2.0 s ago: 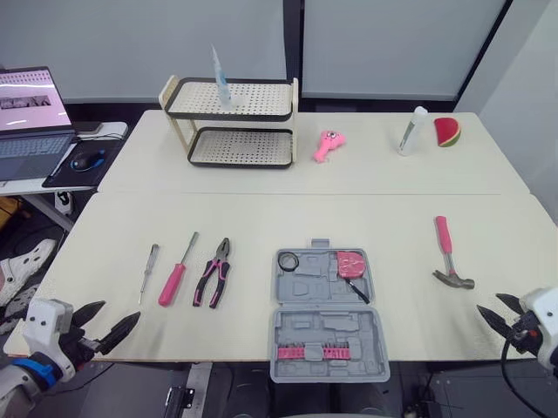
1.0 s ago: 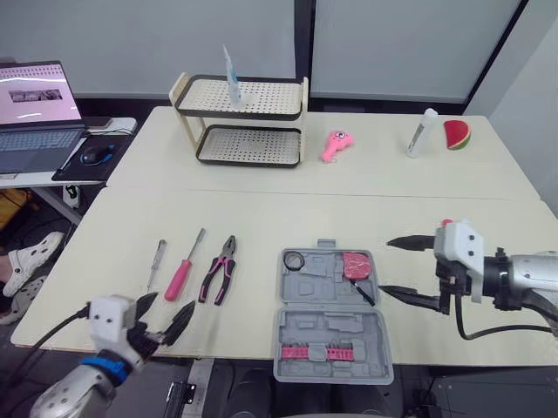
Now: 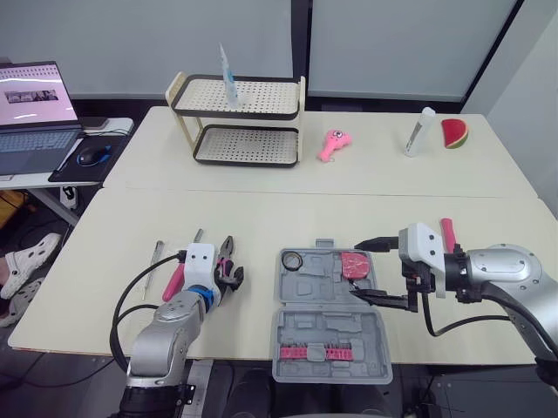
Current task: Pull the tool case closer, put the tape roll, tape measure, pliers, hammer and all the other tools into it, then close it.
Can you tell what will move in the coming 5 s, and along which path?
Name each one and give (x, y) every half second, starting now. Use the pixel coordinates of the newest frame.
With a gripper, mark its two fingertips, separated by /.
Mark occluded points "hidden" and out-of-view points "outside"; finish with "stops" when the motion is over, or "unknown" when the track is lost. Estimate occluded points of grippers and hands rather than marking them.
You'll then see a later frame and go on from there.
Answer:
pink and black pliers: (219, 272) (230, 262) (242, 251) (280, 260) (301, 275) (310, 281) (308, 282) (312, 274) (314, 273) (312, 279) (311, 282)
left gripper: (210, 266)/(242, 267) (225, 254)/(249, 261) (241, 242)/(257, 254) (281, 247)/(288, 265) (304, 262)/(308, 282) (314, 267)/(316, 289) (312, 268)/(314, 291) (285, 267)/(283, 303) (263, 267)/(259, 312) (257, 269)/(253, 315) (255, 269)/(252, 315)
right gripper: (354, 246)/(349, 292) (359, 246)/(352, 291) (364, 246)/(356, 291) (362, 254)/(354, 298) (340, 260)/(333, 304) (325, 265)/(320, 295) (319, 270)/(317, 288) (330, 264)/(330, 282) (336, 264)/(336, 279) (331, 271)/(331, 282) (323, 269)/(328, 282)

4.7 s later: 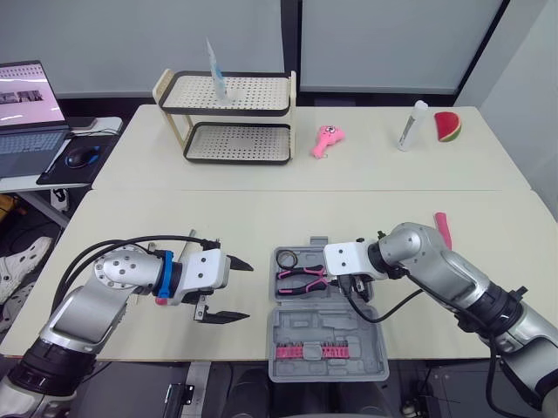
pink and black pliers: (311, 281) (311, 283) (311, 285) (310, 286) (309, 286) (310, 286) (311, 286) (311, 286) (314, 284) (317, 277) (318, 265)
grey tool case: (326, 313) (326, 313) (325, 313) (325, 313) (324, 313) (325, 313) (326, 313) (326, 313) (328, 312) (329, 304) (330, 290)
left gripper: (254, 270)/(250, 316) (256, 268)/(254, 314) (258, 267)/(257, 311) (259, 267)/(259, 311) (258, 269)/(260, 314) (250, 275)/(254, 316) (246, 294)/(249, 316) (265, 310)/(266, 313) (282, 300)/(283, 303) (285, 291)/(285, 294) (287, 279)/(287, 282)
right gripper: (330, 273)/(330, 283) (319, 266)/(327, 282) (308, 259)/(324, 281) (302, 259)/(318, 280) (302, 267)/(310, 279) (327, 274)/(328, 279) (375, 287)/(375, 290) (385, 302)/(385, 305) (369, 300)/(369, 302) (370, 294)/(370, 297) (369, 281)/(369, 283)

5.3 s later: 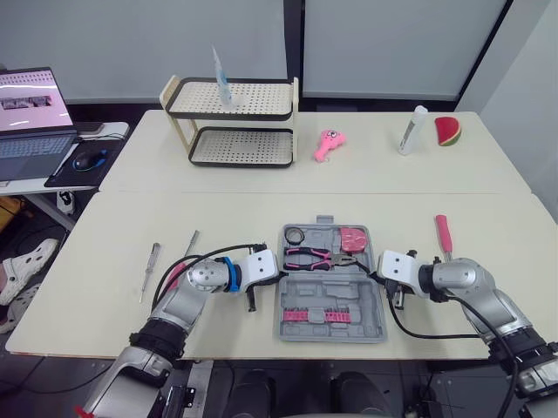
thin clear tester screwdriver: (151, 270) (150, 271) (146, 273) (147, 273) (147, 273) (147, 273) (152, 269) (149, 271) (149, 271) (139, 273) (231, 262)
left gripper: (288, 273)/(288, 276) (287, 271)/(287, 273) (277, 274)/(277, 278) (207, 286)/(220, 287) (137, 298)/(163, 297) (66, 310)/(106, 307) (70, 306)/(109, 301) (114, 270)/(149, 267) (141, 266)/(157, 263) (142, 266)/(146, 266) (234, 256)/(238, 257)
right gripper: (369, 273)/(369, 276) (368, 273)/(368, 275) (371, 268)/(371, 271) (407, 272)/(398, 282) (443, 276)/(425, 293) (480, 280)/(452, 304) (380, 233)/(373, 276) (363, 246)/(360, 292) (362, 249)/(360, 295) (362, 249)/(360, 294) (361, 246)/(358, 291)

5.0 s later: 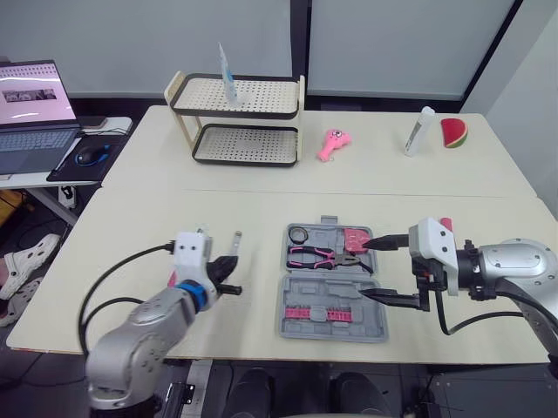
thin clear tester screwdriver: (231, 262) (244, 276) (241, 283) (241, 284) (242, 284) (238, 284) (237, 285) (227, 282) (203, 274) (209, 264) (211, 278)
left gripper: (234, 256)/(238, 257) (246, 269)/(252, 270) (244, 276)/(251, 277) (225, 261)/(254, 271) (236, 240)/(228, 273) (254, 261)/(223, 279) (250, 274)/(230, 278) (231, 276)/(224, 278) (208, 270)/(202, 274) (215, 260)/(210, 266) (212, 277)/(211, 283)
right gripper: (361, 246)/(358, 291) (363, 249)/(360, 294) (363, 251)/(361, 297) (365, 250)/(362, 297) (356, 258)/(349, 305) (342, 266)/(332, 310) (339, 268)/(329, 313) (339, 270)/(329, 316) (335, 265)/(325, 312) (333, 264)/(323, 309) (328, 263)/(319, 309)

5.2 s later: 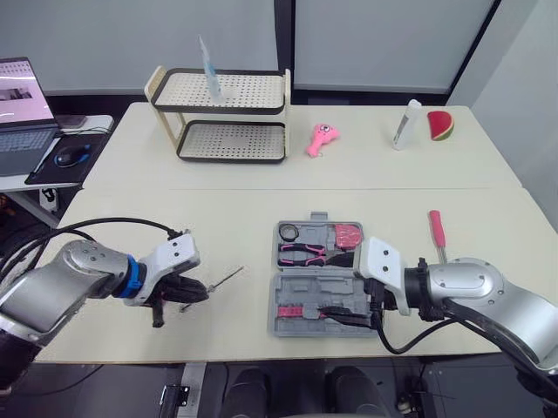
thin clear tester screwdriver: (209, 291) (234, 270) (232, 267) (235, 267) (235, 267) (232, 268) (262, 261) (306, 271) (320, 282) stops
left gripper: (207, 291)/(208, 297) (235, 272)/(237, 278) (222, 270)/(236, 275) (212, 260)/(242, 274) (223, 262)/(249, 272) (230, 264)/(241, 268) (262, 256)/(265, 263) (307, 268)/(309, 274) (323, 280)/(325, 285) stops
right gripper: (325, 262)/(317, 309) (322, 264)/(315, 311) (320, 263)/(313, 309) (321, 263)/(315, 308) (320, 262)/(312, 307) (322, 261)/(313, 306) (344, 264)/(336, 310) (364, 270)/(356, 315) (370, 272)/(359, 315) stops

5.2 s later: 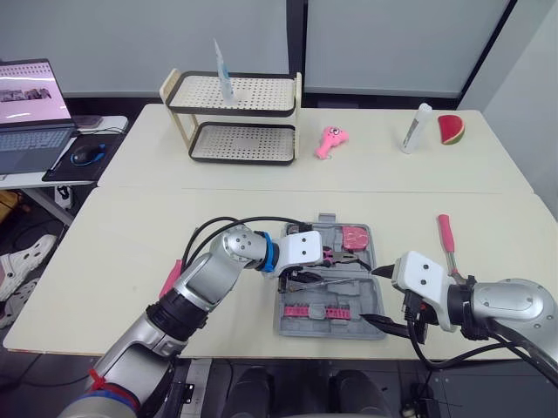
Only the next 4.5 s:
left gripper: (321, 276)/(323, 280) (319, 271)/(321, 274) (319, 281)/(321, 285) (319, 285)/(321, 288) (318, 289)/(320, 292) (318, 288)/(320, 292) (317, 282)/(319, 286) (317, 278)/(319, 283) (321, 274)/(322, 287) (328, 262)/(326, 286)

